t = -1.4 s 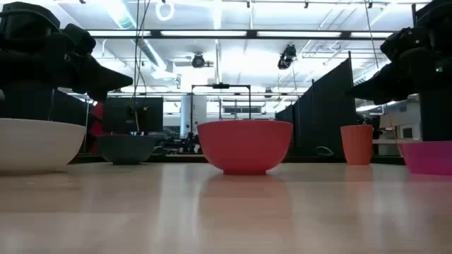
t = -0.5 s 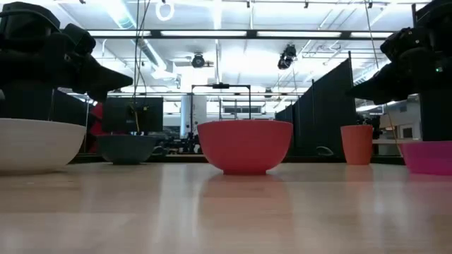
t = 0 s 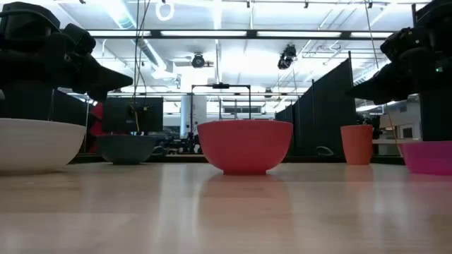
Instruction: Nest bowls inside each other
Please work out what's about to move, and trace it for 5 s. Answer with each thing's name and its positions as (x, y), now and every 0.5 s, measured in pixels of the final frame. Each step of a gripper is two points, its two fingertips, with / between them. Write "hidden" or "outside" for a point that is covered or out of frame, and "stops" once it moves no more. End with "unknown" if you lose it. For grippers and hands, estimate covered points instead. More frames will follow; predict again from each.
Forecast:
robot's left gripper: (131, 82)/(131, 82) (131, 82)/(131, 82) (131, 82)/(131, 82) (131, 82)/(131, 82) (131, 82)/(131, 82) (132, 77)/(132, 77) (133, 77)/(133, 77) (135, 73)/(135, 73) (135, 38)/(135, 38) (148, 27)/(148, 27) (151, 24)/(151, 24)
robot's right gripper: (344, 95)/(344, 95) (344, 95)/(344, 95) (344, 95)/(344, 95) (343, 93)/(343, 93) (343, 92)/(343, 92) (343, 93)/(343, 93) (342, 91)/(342, 91) (341, 36)/(341, 36) (362, 17)/(362, 17) (368, 30)/(368, 30) (374, 12)/(374, 12)

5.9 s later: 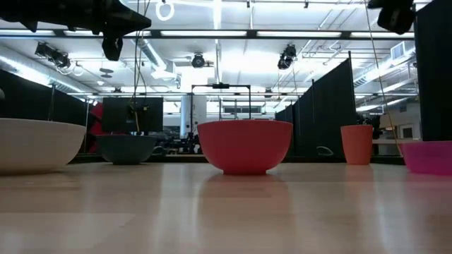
robot's left gripper: (151, 23)/(151, 23) (151, 28)/(151, 28) (150, 31)/(150, 31) (151, 34)/(151, 34) (151, 40)/(151, 40) (154, 47)/(154, 47) stops
robot's right gripper: (370, 7)/(370, 7) (387, 12)/(387, 12) (381, 10)/(381, 10) (412, 17)/(412, 17) (442, 15)/(442, 15) outside outside outside outside outside outside

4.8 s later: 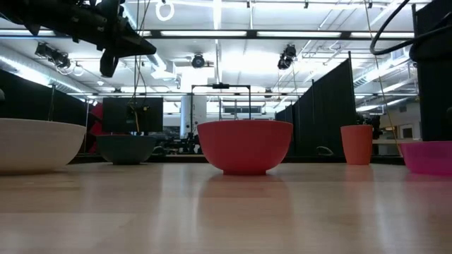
red bowl: (244, 146) (244, 146) (244, 146) (244, 146) (240, 146) (222, 146) (200, 147) (195, 147) stops
orange bowl: hidden hidden hidden (353, 109) (351, 145) (328, 146) (297, 141) (297, 147) stops
robot's right gripper: outside outside (373, 100)/(373, 100) (336, 115)/(336, 115) (330, 136)/(330, 136) (312, 140)/(312, 140) (291, 133)/(291, 133) (291, 144)/(291, 144) (293, 144)/(293, 144) (278, 130)/(278, 134) (244, 97)/(247, 105)

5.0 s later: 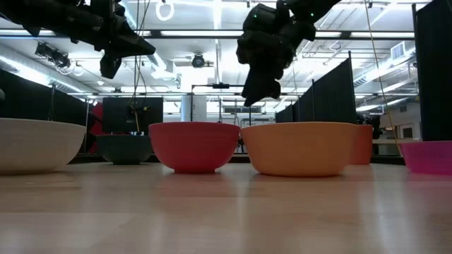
red bowl: (195, 147) (195, 147) (196, 146) (199, 140) (203, 135) (219, 123) (255, 101) (282, 82) (297, 68) (316, 71) (318, 100)
orange bowl: (299, 148) (299, 148) (301, 148) (309, 148) (317, 148) (322, 148) stops
robot's right gripper: (244, 97)/(247, 105) (234, 110)/(237, 118) (224, 120)/(229, 132) (225, 128)/(228, 136) (225, 131)/(225, 132) (221, 120)/(221, 120) (244, 89)/(244, 89) (283, 88)/(283, 88) (295, 84)/(295, 84) (307, 69)/(307, 69) (319, 102)/(319, 102)

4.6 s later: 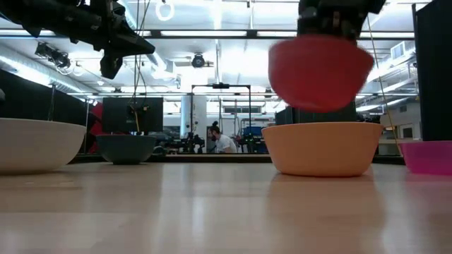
red bowl: (320, 73) (317, 107) (315, 140) (289, 134) (263, 128) (275, 133) (276, 134) (277, 134) (276, 138) (276, 142) (275, 143)
orange bowl: (322, 148) (321, 148) (321, 148) (295, 148) (269, 149) (268, 149) (271, 149) (274, 149) stops
robot's right gripper: (309, 76)/(309, 76) (319, 107)/(319, 107) (311, 125)/(311, 125) (294, 136)/(294, 136) (282, 126)/(282, 126) (283, 123)/(283, 123) (281, 131)/(281, 131) (276, 135)/(276, 135) (274, 127)/(274, 127) (283, 127)/(283, 129) (268, 112)/(270, 116)

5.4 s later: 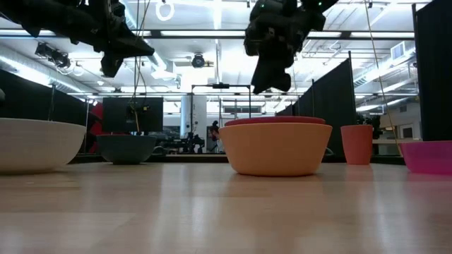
dark gray bowl: (126, 149) (126, 149) (126, 149) (126, 149) (126, 149) (135, 141) (155, 120) (175, 99) (218, 56) (250, 46) (262, 62)
robot's left gripper: (153, 54)/(153, 53) (124, 75)/(124, 75) (125, 95)/(127, 96) (120, 107)/(121, 109) (124, 128)/(124, 131) (120, 140)/(120, 143) (114, 147)/(114, 147) (149, 118)/(149, 118) (210, 22)/(210, 22) (243, 31)/(243, 31) (243, 52)/(243, 52)
robot's right gripper: (254, 86)/(256, 93) (259, 66)/(261, 72) (268, 25)/(270, 35) outside/(296, 9) outside/(302, 6) stops

